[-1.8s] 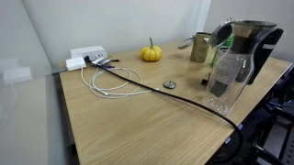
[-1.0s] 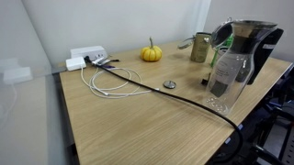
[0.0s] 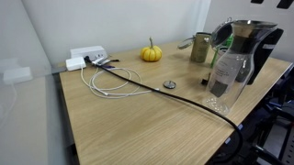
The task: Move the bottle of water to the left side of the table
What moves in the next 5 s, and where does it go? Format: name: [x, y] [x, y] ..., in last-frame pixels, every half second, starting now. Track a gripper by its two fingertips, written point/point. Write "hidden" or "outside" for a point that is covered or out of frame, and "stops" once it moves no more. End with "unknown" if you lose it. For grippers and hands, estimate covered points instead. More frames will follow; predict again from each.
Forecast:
black two-finger gripper: [256, 2]/[283, 7] [256, 0]/[281, 5] [256, 0]/[281, 5] outside outside outside [277, 14]/[292, 19] [276, 13]/[292, 19] [275, 13]/[292, 19] [270, 18]/[292, 24] [259, 25]/[286, 31]

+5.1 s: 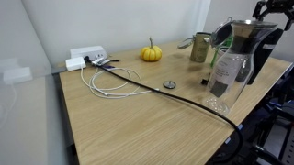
clear plastic water bottle: hidden hidden hidden hidden hidden [255, 34] [249, 17] [227, 0] [204, 3] [195, 16] [192, 39]
black two-finger gripper: [255, 27]/[283, 33] [250, 35]/[277, 41] [248, 38]/[273, 44] [246, 41]/[269, 47] [251, 43]/[264, 46] [257, 30]/[266, 32] outside outside outside outside outside

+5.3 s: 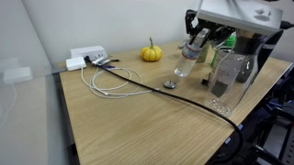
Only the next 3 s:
clear plastic water bottle: [191, 54] [181, 60] [171, 67] [164, 70] [163, 69] stops
small round metal lid: [170, 85] [162, 90] [154, 95] [149, 98] [151, 98] stops
coiled white charging cable: [115, 84] [113, 85] [110, 86] stops
black power cable: [185, 100] [184, 102] [183, 105] [182, 106] [182, 105] stops
black two-finger gripper: [190, 44]/[201, 47] [180, 51]/[194, 53] [169, 59]/[188, 60] [162, 60]/[185, 61] [160, 50]/[188, 52] [176, 17]/[205, 22] outside

